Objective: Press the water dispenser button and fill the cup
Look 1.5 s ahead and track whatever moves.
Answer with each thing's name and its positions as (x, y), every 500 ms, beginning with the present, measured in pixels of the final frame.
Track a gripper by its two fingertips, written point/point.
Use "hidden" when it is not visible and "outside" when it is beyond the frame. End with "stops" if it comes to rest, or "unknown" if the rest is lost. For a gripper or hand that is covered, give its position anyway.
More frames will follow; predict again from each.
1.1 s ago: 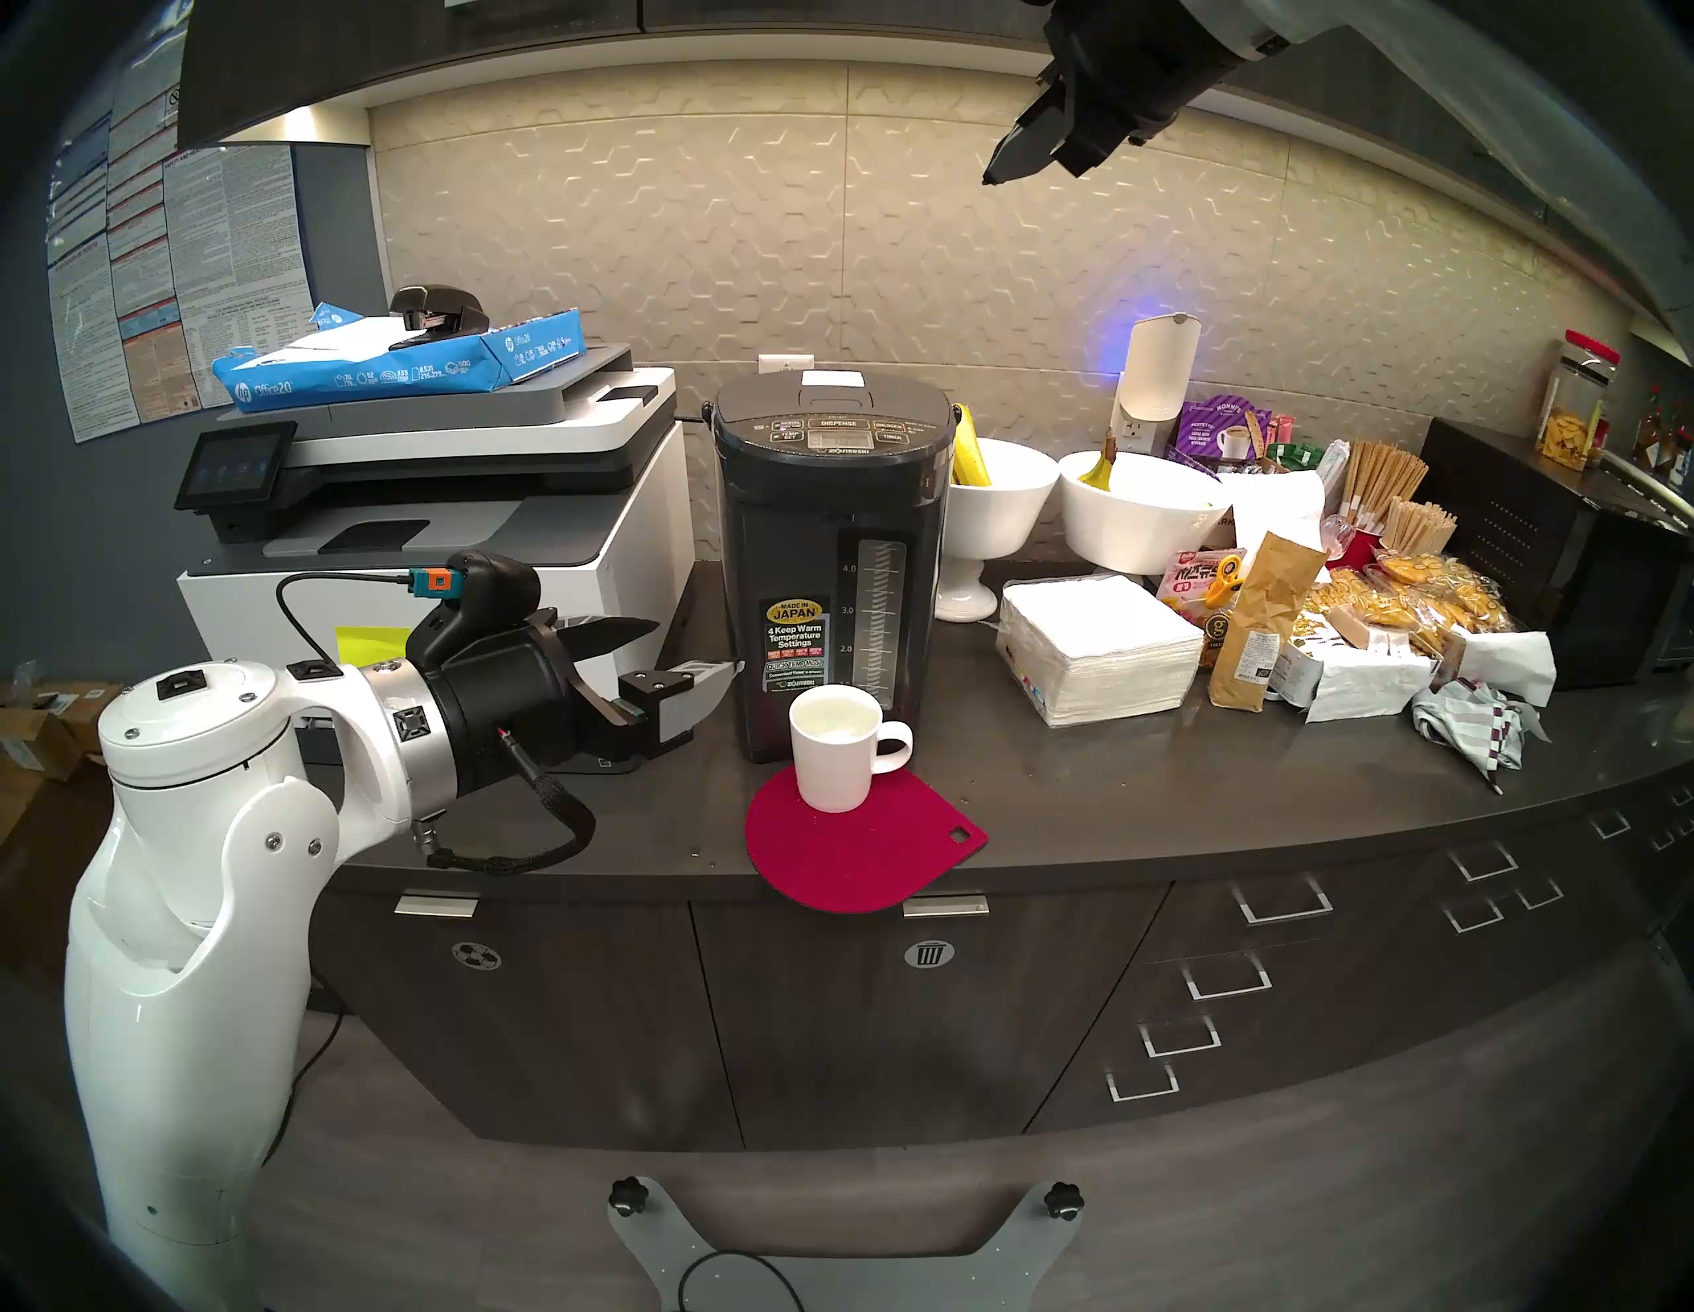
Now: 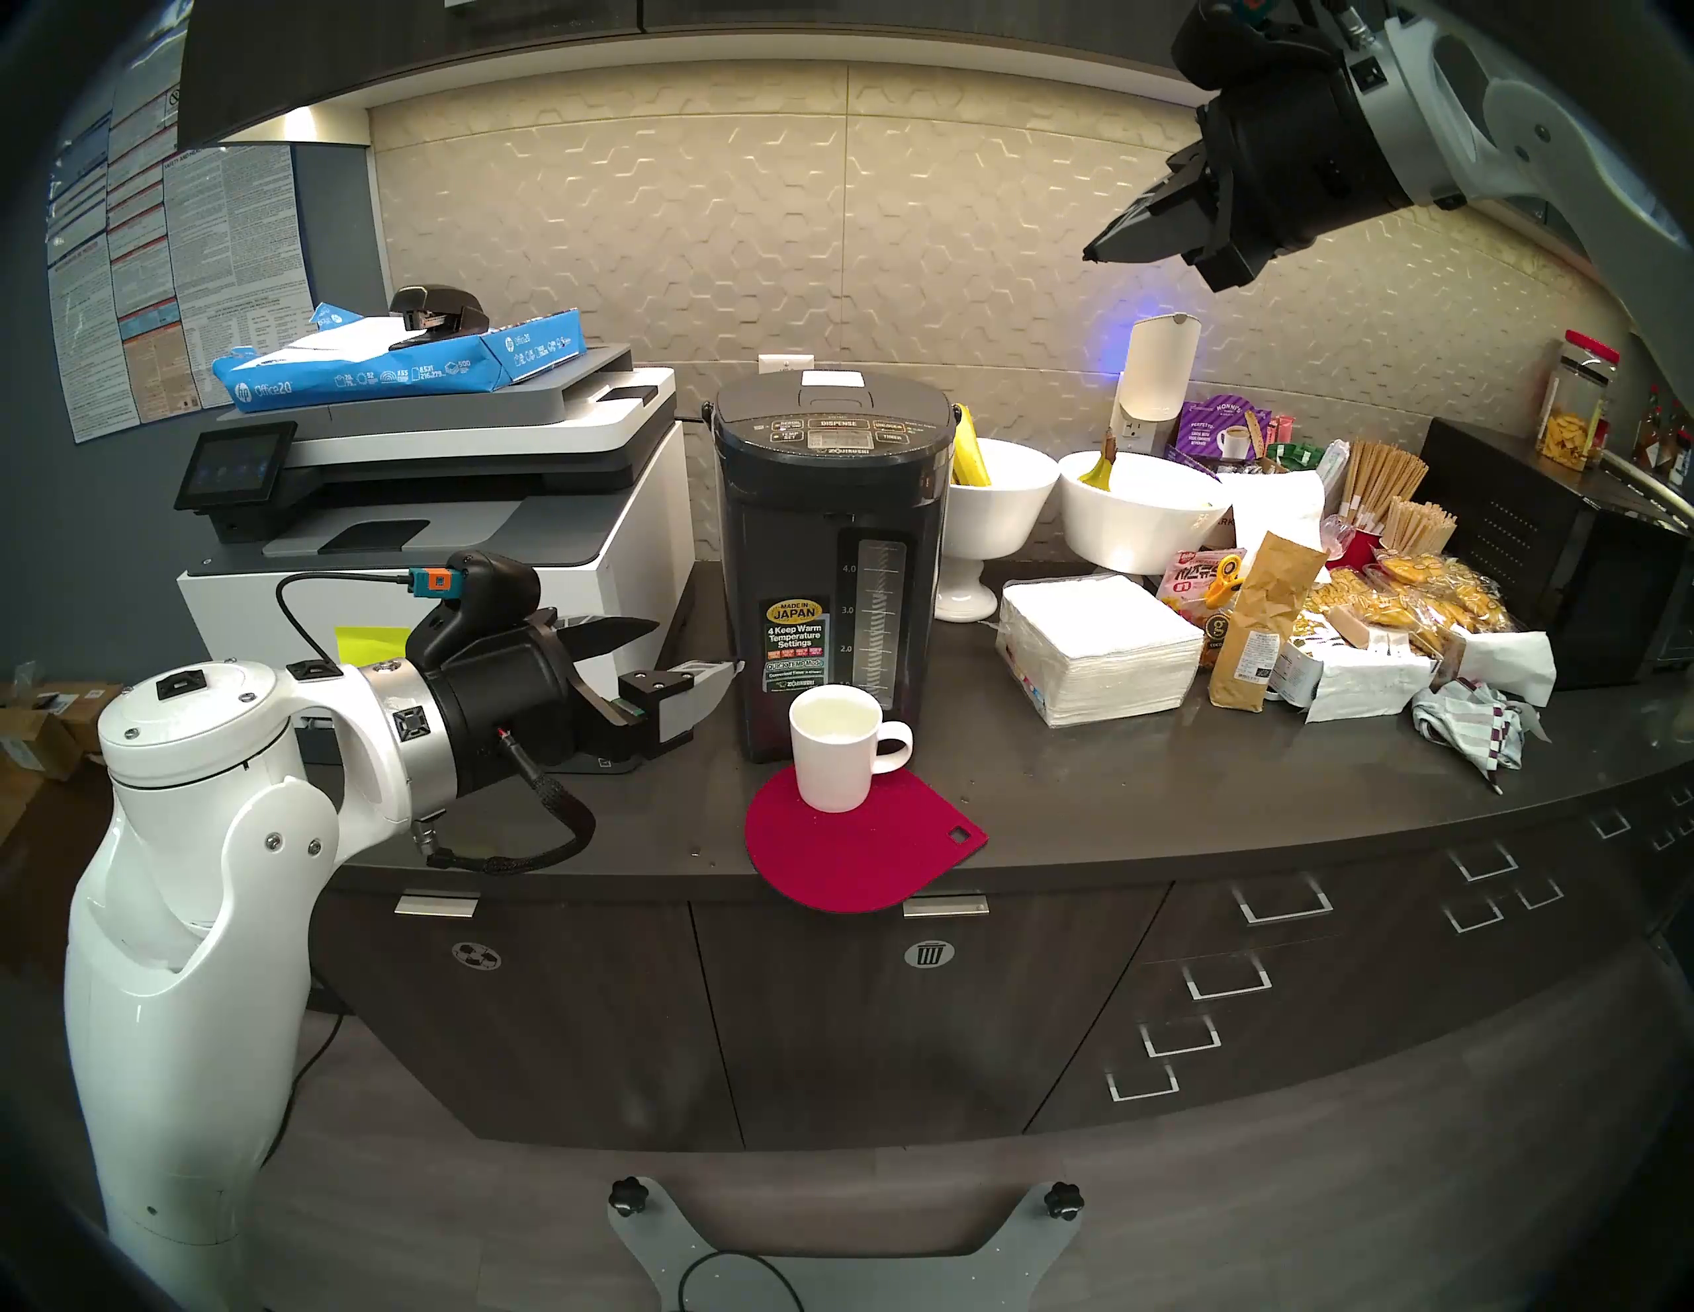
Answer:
robot's right gripper: (1113, 256)/(1112, 259) (1153, 303)/(1151, 306) (1161, 315)/(1159, 318) (1171, 290)/(1145, 317)

